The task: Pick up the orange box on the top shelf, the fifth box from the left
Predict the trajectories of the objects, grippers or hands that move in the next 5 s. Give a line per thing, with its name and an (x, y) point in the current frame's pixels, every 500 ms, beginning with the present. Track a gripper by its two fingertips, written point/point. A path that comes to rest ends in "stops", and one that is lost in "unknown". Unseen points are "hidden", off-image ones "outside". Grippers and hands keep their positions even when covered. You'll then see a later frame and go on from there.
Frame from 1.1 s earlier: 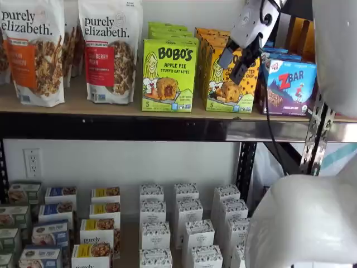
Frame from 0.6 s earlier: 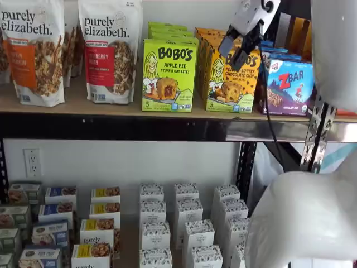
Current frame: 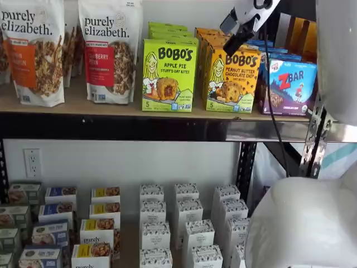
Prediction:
robot gripper: (224, 30)/(228, 53) (228, 28)/(230, 53) (226, 38)/(231, 61) (227, 42)/(234, 63) (228, 45)/(236, 66) (229, 49)/(238, 68) (228, 53)/(239, 72) (228, 57)/(238, 75) (227, 59)/(237, 76) (228, 64)/(234, 77) (229, 66)/(234, 77)

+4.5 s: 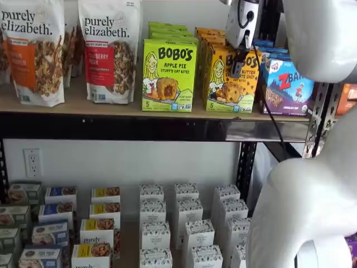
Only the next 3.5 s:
orange Bobo's peanut butter chocolate chip box: (232, 79) (232, 79) (232, 79) (233, 79) (232, 79) (232, 78) (235, 76) (240, 81)
robot gripper: (228, 64)/(234, 77) (229, 66)/(234, 77) (229, 67)/(234, 77) (229, 68)/(233, 77) (229, 68)/(232, 76) (229, 66)/(232, 75) (231, 64)/(235, 73) (236, 68)/(239, 77)

